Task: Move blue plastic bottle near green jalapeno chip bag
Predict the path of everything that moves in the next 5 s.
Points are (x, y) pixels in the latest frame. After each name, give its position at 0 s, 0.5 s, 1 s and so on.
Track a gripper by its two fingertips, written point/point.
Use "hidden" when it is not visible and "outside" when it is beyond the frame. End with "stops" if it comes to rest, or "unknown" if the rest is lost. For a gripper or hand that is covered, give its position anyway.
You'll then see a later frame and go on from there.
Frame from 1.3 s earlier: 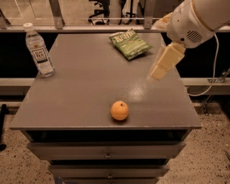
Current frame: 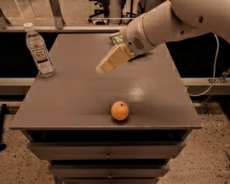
clear plastic tea bottle with white cap: (40, 52) (40, 52) (40, 52) (40, 52) (40, 52) (40, 52) (40, 52) (39, 52) (45, 48) (54, 42) (64, 37)
robot gripper with yellow fingers: (99, 70)/(120, 32) (84, 71)/(107, 34) (69, 71)/(93, 36) (55, 71)/(78, 38) (40, 73)/(62, 41) (29, 72)/(45, 43) (22, 68)/(33, 45) (25, 61)/(32, 48) (33, 55)/(38, 45) (42, 49)/(48, 39) (52, 43)/(57, 33)

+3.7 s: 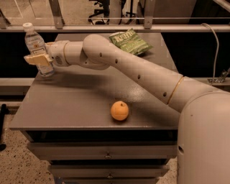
clear plastic tea bottle with white cap: (39, 52) (48, 46) (57, 40) (73, 35) (100, 28) (126, 22) (144, 22) (155, 26) (159, 31) (159, 33) (158, 35)
robot gripper with yellow fingers: (26, 59)/(32, 49) (36, 53)/(41, 43) (46, 47)/(51, 37) (61, 41)/(67, 31) (88, 34)/(94, 25) (115, 27)/(122, 19) (132, 27)/(142, 19) (143, 30)/(155, 23) (147, 33)/(158, 27) (148, 35)/(159, 29) (146, 37)/(157, 31)

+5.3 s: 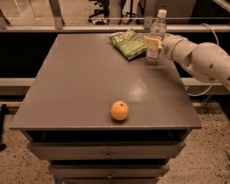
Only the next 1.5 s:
robot gripper with yellow fingers: (144, 39)/(156, 33) (147, 41)/(162, 31) (149, 43)/(168, 30) (150, 44)/(172, 29)

